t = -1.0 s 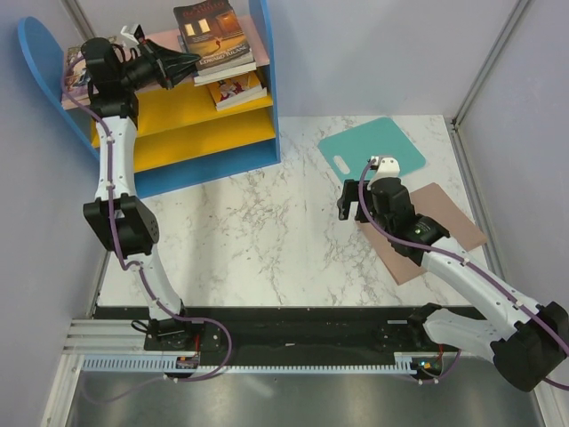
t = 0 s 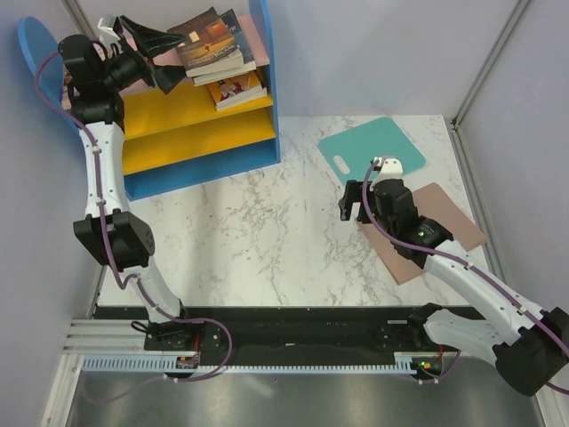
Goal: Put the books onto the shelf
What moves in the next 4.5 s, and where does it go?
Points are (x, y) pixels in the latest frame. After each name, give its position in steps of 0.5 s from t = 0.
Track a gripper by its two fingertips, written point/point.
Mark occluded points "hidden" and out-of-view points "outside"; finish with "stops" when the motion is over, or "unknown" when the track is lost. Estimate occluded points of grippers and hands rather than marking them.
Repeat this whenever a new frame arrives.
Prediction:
dark paperback with orange cover art: (204, 42) (199, 45) (198, 44) (195, 36) (210, 31) (215, 33) (213, 35) (211, 38) stops
robot's left gripper: (190, 67)/(183, 38) (185, 80)/(183, 53) (185, 79)/(185, 73) (180, 65)/(180, 64) (197, 58)/(197, 57) (202, 59)/(199, 31) (201, 59)/(198, 29) (196, 63)/(197, 34) (188, 72)/(192, 45) (184, 91)/(191, 66)
robot's right gripper: (341, 202)/(371, 201) (341, 203)/(371, 202) (339, 205)/(370, 204) (338, 207)/(368, 206) (338, 209)/(367, 208) (339, 210)/(369, 209) (340, 209)/(369, 208) (340, 210)/(369, 209) stops

